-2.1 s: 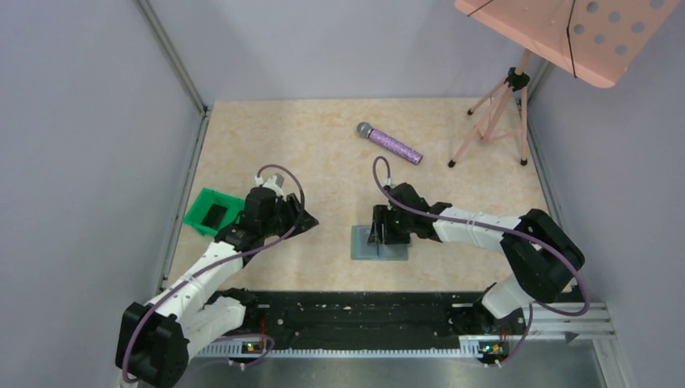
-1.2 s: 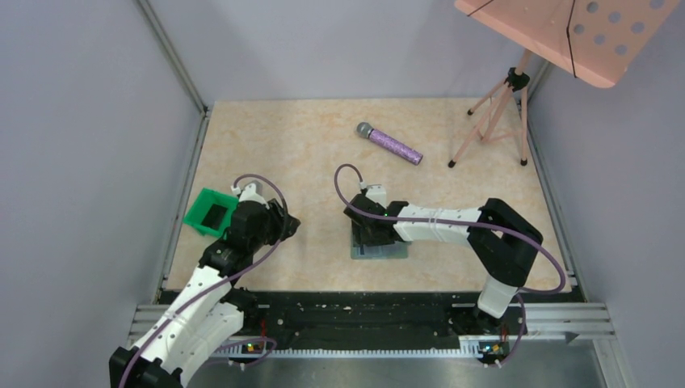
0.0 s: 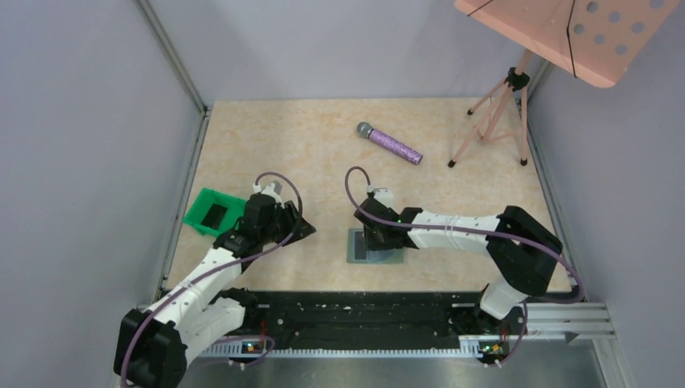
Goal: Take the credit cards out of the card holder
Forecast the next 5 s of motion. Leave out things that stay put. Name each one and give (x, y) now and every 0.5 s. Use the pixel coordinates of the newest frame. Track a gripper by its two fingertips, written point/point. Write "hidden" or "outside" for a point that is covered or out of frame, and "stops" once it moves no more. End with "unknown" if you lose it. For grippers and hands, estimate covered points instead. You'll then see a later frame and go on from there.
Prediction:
robot's left gripper: (306, 233)/(315, 229) (333, 239)/(340, 237) (360, 233)/(363, 232) (385, 242)/(387, 241) (380, 233)/(382, 232) (370, 225)/(372, 225) (353, 223)/(356, 223) (350, 233)/(353, 233) (353, 240)/(355, 240) (353, 247)/(354, 246) (354, 248)/(354, 247)
robot's right gripper: (368, 244)/(375, 243) (371, 241)/(377, 241) (375, 239)/(380, 239) (385, 233)/(391, 233) (382, 241)/(387, 240) (383, 250)/(388, 250) (391, 249)/(396, 250) (376, 238)/(380, 239) (370, 245)/(374, 245) stops

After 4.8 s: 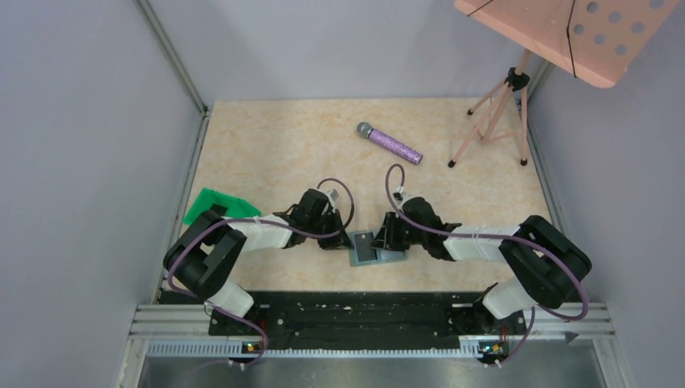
black credit card: (365, 248) (365, 248) (366, 248) (372, 247) (379, 246) (384, 246) (386, 247) (386, 248) (386, 248) (392, 247) (398, 243)
robot's left gripper: (353, 247)/(354, 247) (354, 248)/(355, 248) (355, 248)/(355, 248) (356, 247)/(357, 247) (356, 248)/(357, 247) (355, 247)/(356, 247) (359, 239)/(361, 238) (371, 246)/(373, 245) (378, 249)/(379, 249) (378, 249)/(379, 248) (374, 245)/(383, 244)
robot's right gripper: (371, 245)/(375, 245) (373, 247)/(376, 247) (376, 247)/(376, 247) (383, 246)/(383, 246) (390, 247)/(390, 247) (393, 245)/(393, 245) (394, 247)/(394, 247) (396, 247)/(396, 247) (392, 249)/(393, 249) (397, 247)/(397, 247) (406, 240)/(406, 240)

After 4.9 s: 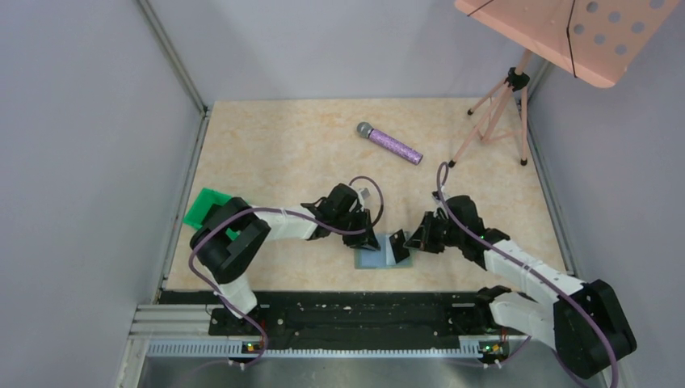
black credit card: (398, 245) (396, 236) (386, 243) (383, 249) (382, 251) hidden hidden hidden hidden hidden hidden
robot's left gripper: (376, 248)/(380, 248) (376, 226)/(388, 226) (372, 233)/(381, 236) (380, 236)/(380, 236) (372, 227)/(372, 227) (296, 175)/(296, 175) (205, 191)/(205, 191) (199, 201)/(199, 201) (201, 203)/(201, 203) stops
robot's right gripper: (405, 244)/(405, 244) (402, 234)/(402, 234) (393, 242)/(393, 242) (393, 246)/(393, 246) (392, 242)/(394, 239) (391, 236)/(400, 235) (390, 236)/(403, 234) (389, 241)/(401, 237) stops

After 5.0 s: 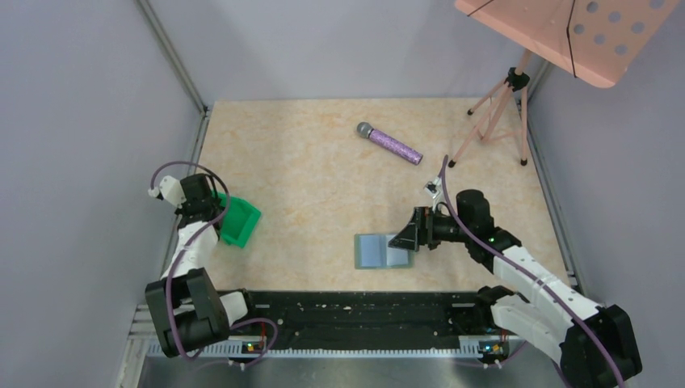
robot's left gripper: (205, 206)/(205, 206) (203, 206)/(204, 205) (201, 209)/(205, 203) (206, 195)/(213, 186) (274, 192)/(281, 187) (311, 231)/(318, 228) (298, 228)/(306, 225) (298, 229)/(305, 226) (299, 229)/(307, 226) (308, 229)/(314, 226) (323, 238)/(329, 235)
robot's right gripper: (390, 243)/(403, 239) (390, 243)/(403, 239) (391, 243)/(404, 239) (392, 241)/(407, 240) (393, 238)/(406, 240) (367, 241)/(384, 241) (362, 248)/(385, 247) (364, 249)/(382, 247) (364, 248)/(375, 247) (367, 249)/(376, 248) (371, 247)/(380, 247)

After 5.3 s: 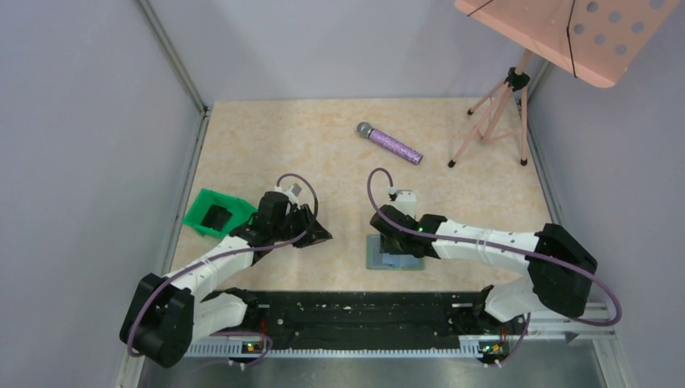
robot's left gripper: (326, 239)/(331, 236) (327, 238)/(333, 236) (328, 238)/(333, 235) (315, 230)/(321, 229) (312, 231)/(318, 229) (319, 236)/(326, 234) (346, 248)/(352, 245) (372, 246)/(378, 245) (394, 251)/(399, 250) (359, 230)/(365, 228) (329, 234)/(336, 231)
robot's right gripper: (384, 244)/(395, 244) (409, 243)/(425, 245) (399, 231)/(419, 236) (379, 245)/(401, 247) (379, 246)/(393, 247) (382, 247)/(389, 247) (387, 249)/(393, 249) (394, 246)/(400, 246) (411, 243)/(419, 244) (392, 247)/(408, 248) (372, 252)/(393, 250)

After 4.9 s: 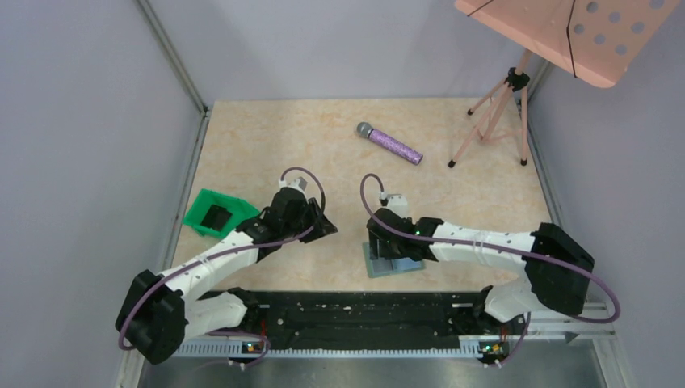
robot's left gripper: (329, 232)/(336, 229) (330, 240)/(337, 237) (343, 246)/(349, 244) (361, 248)/(366, 246) (374, 248)/(379, 247) (383, 251)/(387, 250) (401, 239)/(405, 238) (382, 226)/(386, 225) (355, 242)/(358, 241) (360, 248)/(362, 247) (364, 258)/(365, 258)
robot's right gripper: (373, 251)/(393, 249) (375, 257)/(390, 255) (378, 255)/(384, 255) (381, 255)/(386, 255) (384, 253)/(389, 253) (395, 253)/(400, 253) (403, 245)/(410, 245) (384, 250)/(390, 250) (379, 247)/(385, 247) (378, 250)/(383, 250) (381, 253)/(385, 253)

